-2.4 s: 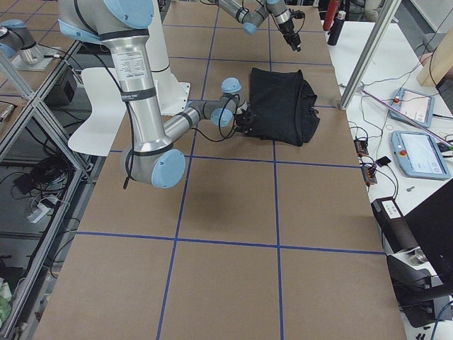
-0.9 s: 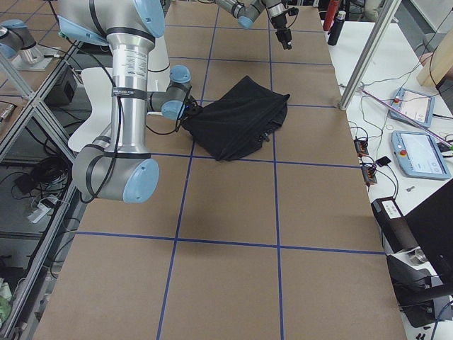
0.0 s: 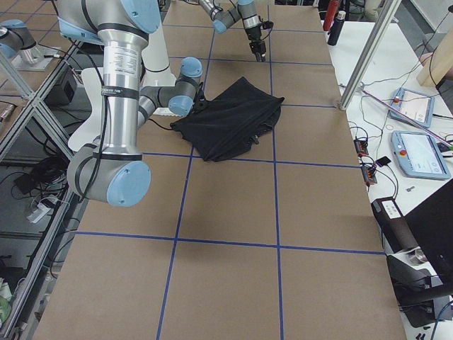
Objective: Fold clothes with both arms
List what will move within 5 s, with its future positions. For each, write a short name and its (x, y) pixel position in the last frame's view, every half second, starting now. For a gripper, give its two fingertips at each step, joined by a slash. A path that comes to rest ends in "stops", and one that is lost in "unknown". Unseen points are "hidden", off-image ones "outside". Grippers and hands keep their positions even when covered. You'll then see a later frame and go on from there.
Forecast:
black garment: (231, 120) (231, 120) (231, 120) (231, 120) (231, 119) (231, 119) (244, 115) (258, 111) (266, 110) stops
robot's left gripper: (259, 60)/(263, 61) (244, 70)/(249, 72) (240, 74)/(244, 76) (239, 76)/(244, 79) (240, 77)/(243, 79) (243, 77)/(243, 77) (268, 72)/(268, 72) (297, 74)/(297, 75) (310, 80)/(310, 81) (314, 76)/(316, 77) (296, 62)/(300, 64)
robot's right gripper: (194, 105)/(180, 113) (220, 103)/(204, 112) (222, 104)/(207, 113) (222, 104)/(207, 114) (222, 105)/(207, 115) (223, 104)/(207, 114) (223, 102)/(208, 112) (225, 101)/(209, 111) (227, 101)/(212, 110) (234, 98)/(219, 108) (243, 95)/(231, 106)

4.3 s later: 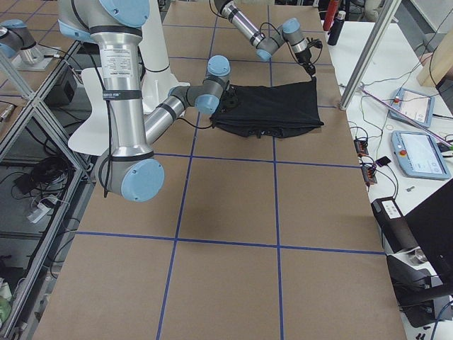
black garment: (268, 110) (268, 110) (268, 111) (268, 111) (268, 111) (268, 111) (268, 111) (268, 111) (265, 112) (260, 113) (256, 113)
robot's left gripper: (313, 80)/(313, 80) (306, 69)/(310, 72) (286, 52)/(290, 54) (279, 47)/(283, 48) stops
robot's right gripper: (229, 101)/(213, 111) (241, 95)/(227, 106) (238, 96)/(230, 108) (222, 104)/(223, 114) (220, 108)/(223, 113) (221, 113)/(223, 116) (219, 115)/(221, 118) (219, 117)/(220, 118) (220, 117)/(220, 117) (205, 120)/(205, 120) (206, 118)/(205, 122)

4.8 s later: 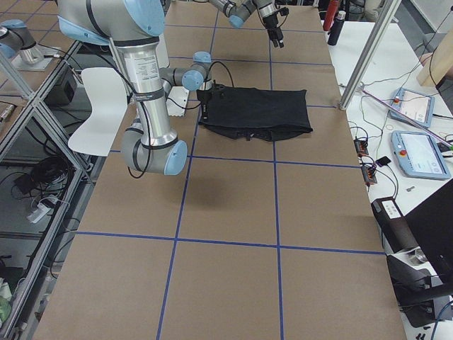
robot's right gripper: (205, 119)/(205, 121) (207, 115)/(204, 121) (213, 112)/(205, 119) (220, 113)/(210, 119) (220, 117)/(208, 123) (217, 119)/(205, 125) (215, 121)/(204, 127) (215, 122)/(204, 127) (211, 125)/(209, 126) stops

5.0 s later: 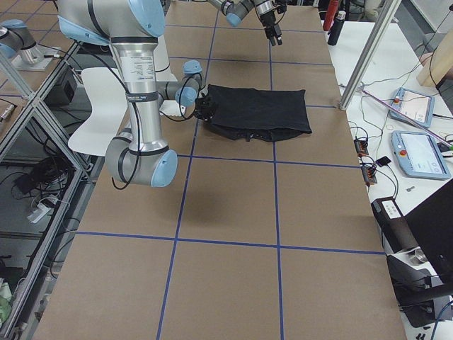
robot's left gripper: (274, 46)/(279, 45) (257, 53)/(263, 51) (233, 66)/(240, 63) (214, 77)/(221, 76) (206, 83)/(212, 83) (206, 86)/(211, 86) (207, 87)/(210, 88) (208, 86)/(208, 86) (206, 78)/(206, 78) (212, 65)/(212, 65) (235, 61)/(236, 61)
robot's right gripper: (209, 122)/(209, 123) (209, 122)/(208, 122) (208, 123)/(208, 123) (208, 123)/(208, 123) (208, 122)/(207, 122) (208, 121)/(207, 122) (208, 121)/(207, 122) (208, 121)/(207, 122) (205, 117)/(205, 117) (210, 109)/(209, 109) (236, 105)/(236, 105)

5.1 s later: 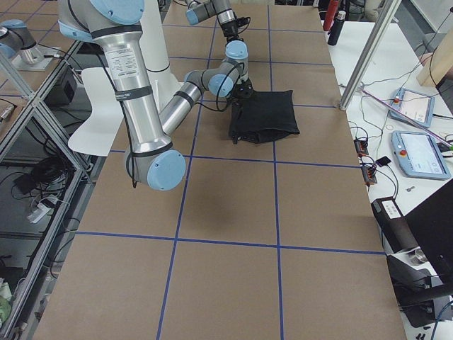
robot's left gripper: (239, 61)/(240, 61) (250, 65)/(250, 65) (262, 69)/(262, 69) (275, 75)/(276, 75) (291, 73)/(297, 73) (295, 67)/(305, 67) (295, 58)/(304, 58) (292, 46)/(300, 46) (290, 44)/(297, 44) stops
robot's right gripper: (241, 106)/(241, 106) (257, 111)/(257, 111) (266, 111)/(266, 111) (276, 112)/(276, 112) (301, 114)/(294, 118) (311, 111)/(297, 119) (283, 102)/(274, 109) (262, 104)/(262, 104) (277, 103)/(277, 103) (306, 99)/(306, 99) (304, 101)/(304, 101)

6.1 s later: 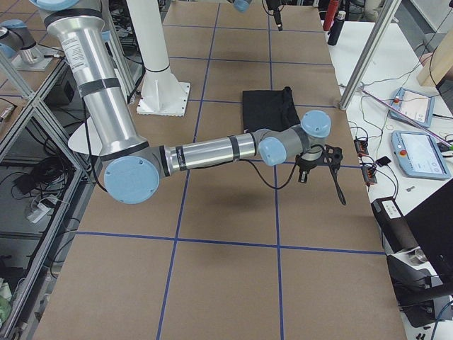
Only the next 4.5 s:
robot's left gripper: (280, 26)/(280, 31) (276, 8)/(271, 15) outside/(263, 2) outside/(257, 2) stops
robot's right gripper: (302, 177)/(302, 177) (284, 219)/(286, 231) (269, 221)/(274, 246) (265, 218)/(269, 243) (263, 206)/(266, 231) (260, 200)/(262, 225) (250, 201)/(253, 225) (250, 196)/(254, 220) stops

